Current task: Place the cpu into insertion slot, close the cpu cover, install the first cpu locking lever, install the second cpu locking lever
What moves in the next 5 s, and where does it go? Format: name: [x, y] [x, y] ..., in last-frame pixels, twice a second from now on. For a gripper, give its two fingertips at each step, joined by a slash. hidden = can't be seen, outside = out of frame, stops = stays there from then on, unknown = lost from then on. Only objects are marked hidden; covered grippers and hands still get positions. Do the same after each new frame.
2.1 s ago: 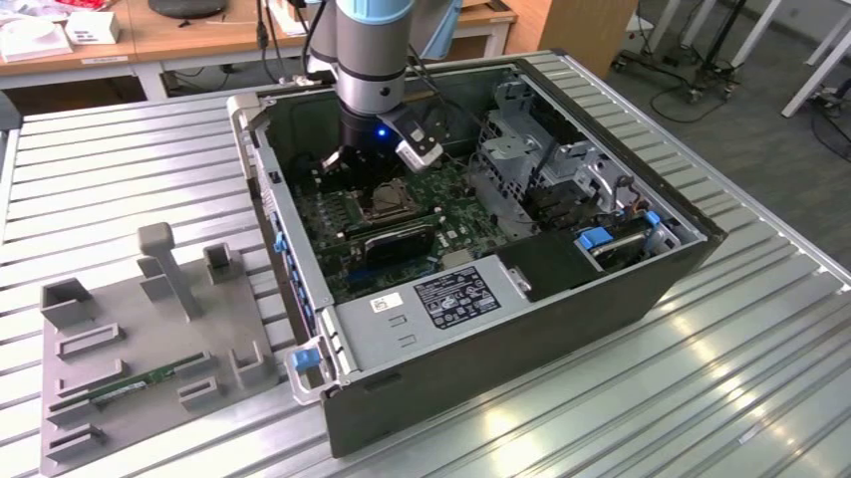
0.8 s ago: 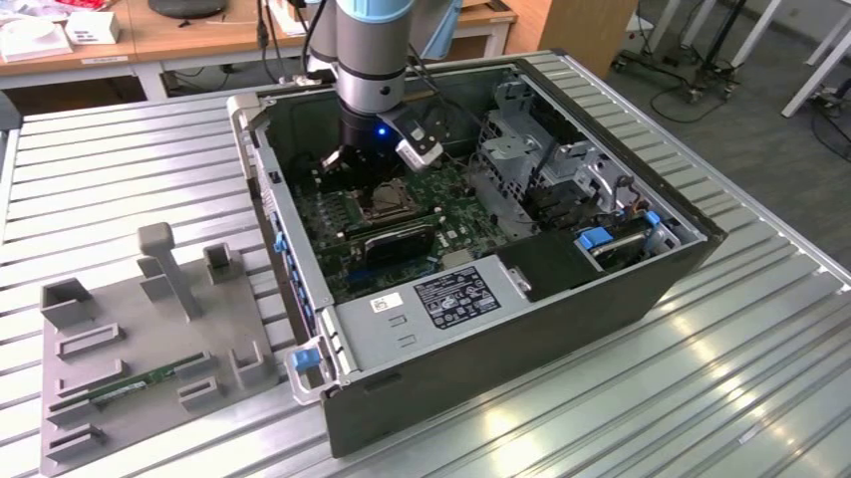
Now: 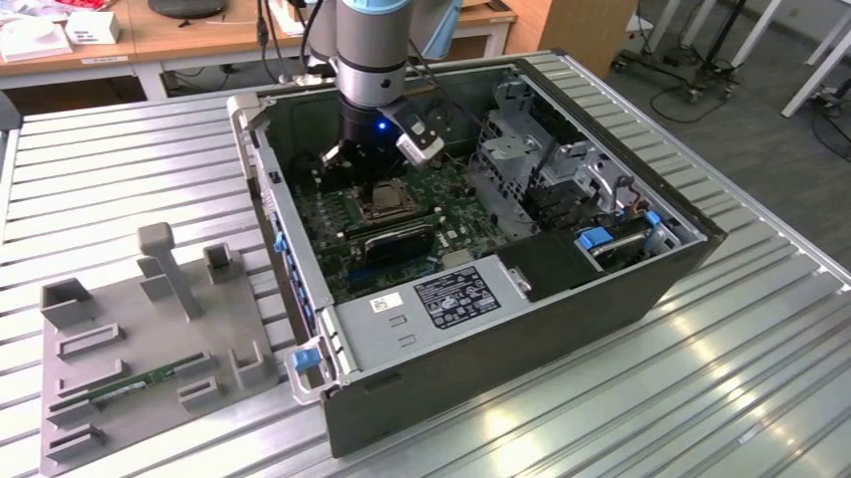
gripper: [367, 202]/[367, 202] [367, 199]/[367, 199] [367, 196]/[367, 196] [367, 191]/[367, 191] [367, 188]/[367, 188] [367, 187]/[367, 187] [368, 187]/[368, 187] [374, 186]/[374, 186] [380, 184]/[380, 184] stops

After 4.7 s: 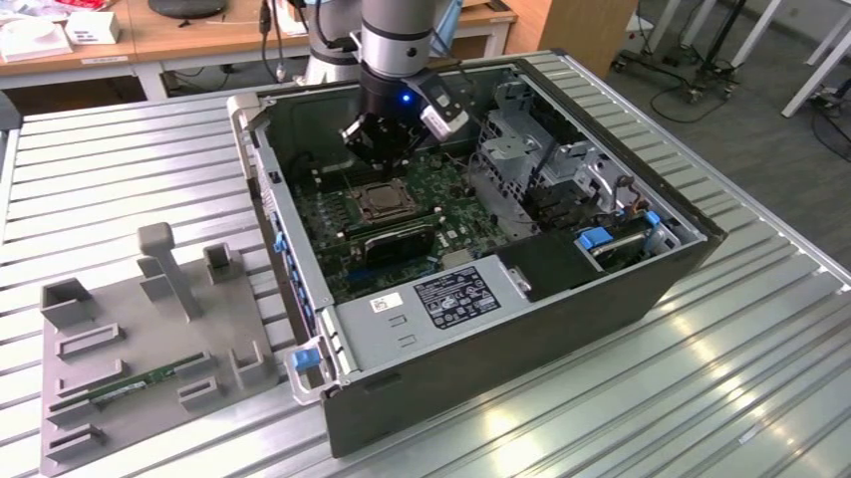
gripper: [385, 183]/[385, 183] [385, 182]/[385, 183] [386, 182]/[386, 182] [386, 182]/[386, 182] [386, 182]/[386, 182] [386, 182]/[386, 182] [384, 183]/[384, 183] [380, 184]/[380, 184] [372, 186]/[372, 186] [364, 189]/[364, 189] [358, 191]/[357, 191]

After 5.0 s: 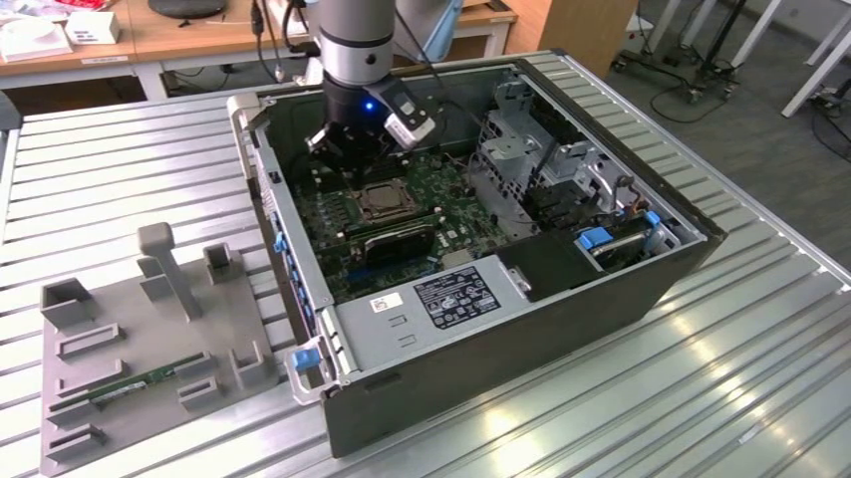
gripper: [358, 191]/[357, 191] [353, 193]/[352, 193] [350, 194]/[349, 194] [347, 194]/[347, 194] [346, 193]/[346, 193] [345, 191]/[345, 191] [344, 188]/[344, 188] [344, 184]/[344, 184] [344, 181]/[344, 181] stops

